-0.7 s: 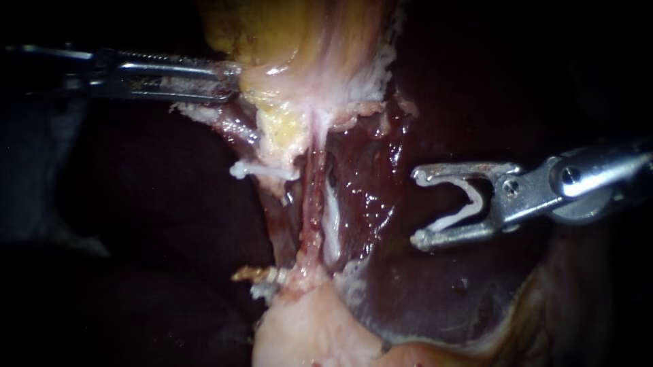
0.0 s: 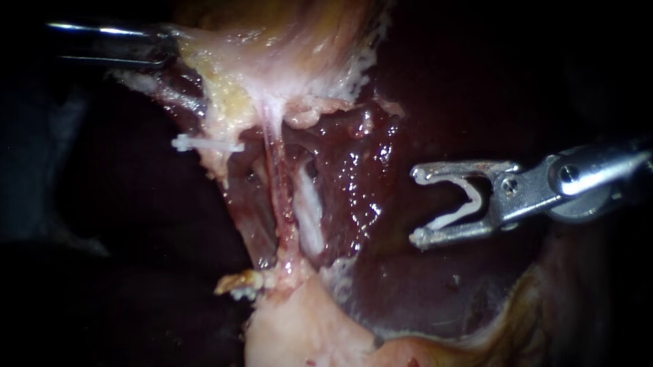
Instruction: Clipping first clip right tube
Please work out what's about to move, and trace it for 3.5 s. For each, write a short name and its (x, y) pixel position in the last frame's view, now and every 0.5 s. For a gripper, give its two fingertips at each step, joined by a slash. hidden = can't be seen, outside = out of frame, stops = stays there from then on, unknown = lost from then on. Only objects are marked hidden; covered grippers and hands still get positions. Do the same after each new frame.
white surgical clip: (456, 203) (402, 222) (350, 237) (303, 239) (286, 261) (278, 287) (272, 283) (271, 262)
thin red tube: (281, 189) (281, 189) (280, 189) (280, 189) (275, 193) (268, 201) (269, 202) (273, 195)
right gripper: (413, 174)/(412, 240) (363, 198)/(359, 258) (314, 216)/(307, 272) (266, 214)/(258, 273) (249, 238)/(243, 298) (237, 265)/(236, 326) (230, 274)/(229, 308) (231, 256)/(231, 273)

